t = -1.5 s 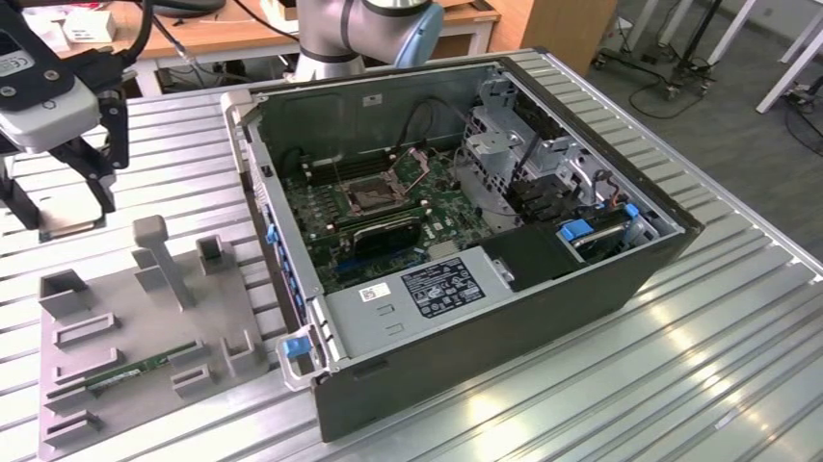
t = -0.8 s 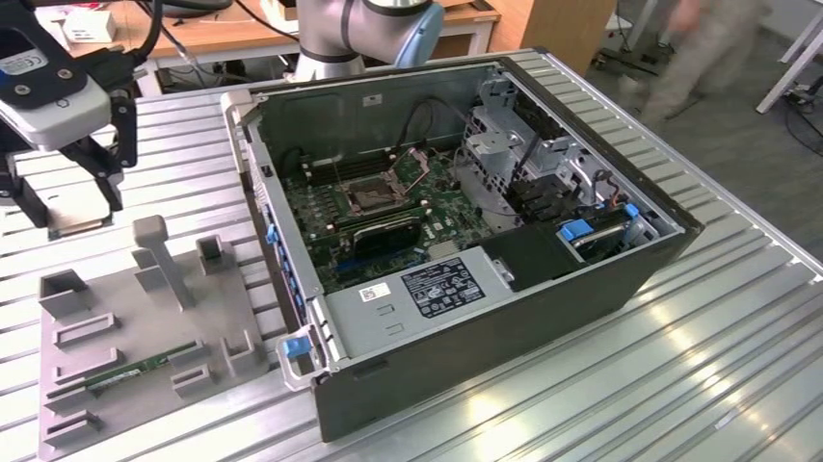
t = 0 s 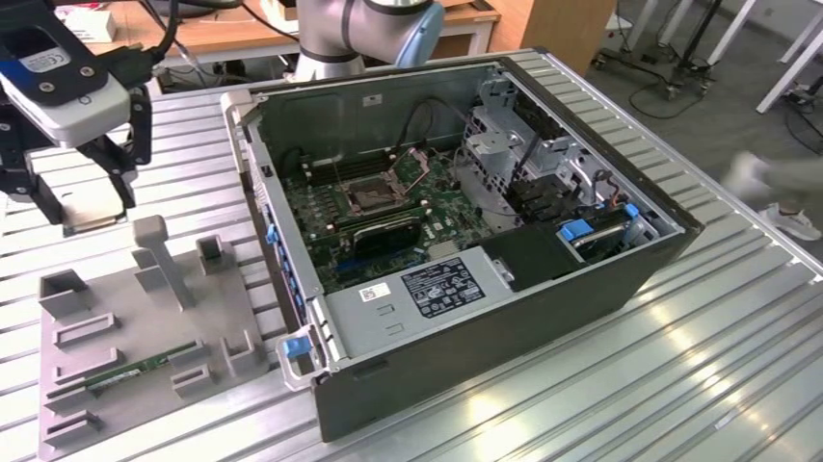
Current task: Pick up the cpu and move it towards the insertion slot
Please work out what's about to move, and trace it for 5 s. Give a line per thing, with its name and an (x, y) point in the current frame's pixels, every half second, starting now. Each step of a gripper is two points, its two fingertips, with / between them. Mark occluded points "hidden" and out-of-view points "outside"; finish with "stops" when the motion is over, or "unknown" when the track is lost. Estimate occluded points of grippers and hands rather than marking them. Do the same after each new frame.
square silver CPU chip: (91, 209) (101, 207) (111, 205) (121, 203) (131, 201) (141, 199) (152, 196) (163, 193) (173, 191) (185, 188) (196, 186)
black two-finger gripper: (57, 221)/(130, 204) (67, 218)/(139, 202) (76, 216)/(147, 201) (87, 214)/(157, 199) (98, 212)/(166, 197) (108, 210)/(176, 195) (120, 208)/(186, 192) (131, 206)/(196, 190) (143, 203)/(207, 188) (155, 200)/(217, 186) (166, 198)/(227, 183)

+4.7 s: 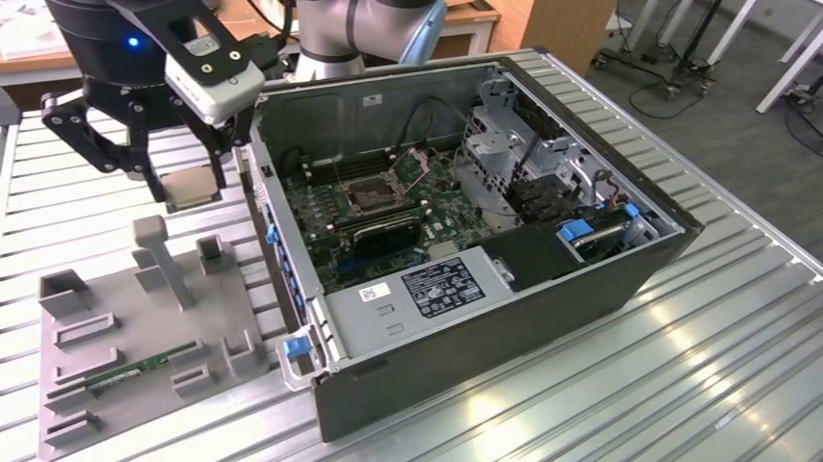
square silver CPU chip: (189, 187) (200, 185) (211, 183) (221, 181) (232, 179) (244, 177) (256, 174) (267, 172) (280, 169) (292, 166) (305, 164)
black two-finger gripper: (159, 199)/(221, 185) (171, 197)/(231, 182) (182, 194)/(242, 180) (193, 192)/(252, 178) (204, 190)/(262, 175) (216, 187)/(273, 173) (229, 185)/(285, 171) (242, 182)/(297, 169) (255, 179)/(309, 166) (267, 177)/(320, 164) (280, 174)/(332, 161)

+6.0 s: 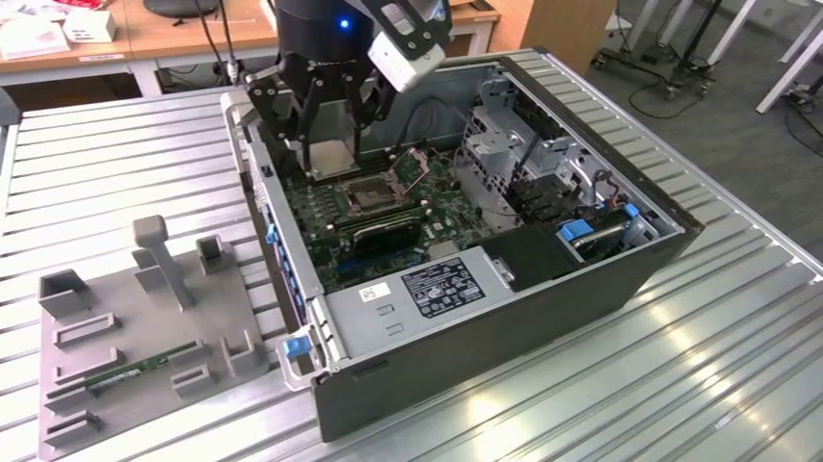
square silver CPU chip: (331, 158) (343, 156) (355, 154) (367, 151) (379, 149) (391, 146) (403, 144) (410, 143) stops
black two-finger gripper: (307, 168)/(356, 155) (319, 166)/(367, 154) (332, 163)/(379, 152) (344, 160)/(391, 149) (356, 158)/(403, 147) (368, 155)/(414, 145) (381, 153)/(425, 142) (388, 152)/(431, 140) stops

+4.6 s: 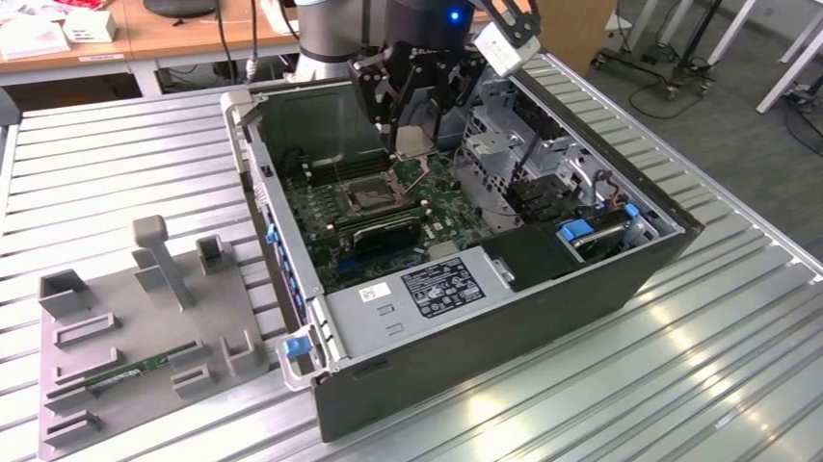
square silver CPU chip: (413, 142) (412, 142) (410, 139) (406, 136) (402, 135) (400, 135) (397, 135) (394, 136) (391, 135) stops
black two-finger gripper: (392, 151)/(435, 140) (391, 151)/(434, 139) (389, 148)/(431, 137) (385, 145)/(428, 135) (382, 143)/(424, 133) (380, 143)/(421, 133) (378, 144)/(418, 134) (375, 145)/(415, 135) (372, 144)/(411, 134) (369, 142)/(408, 133) (367, 140)/(405, 131)

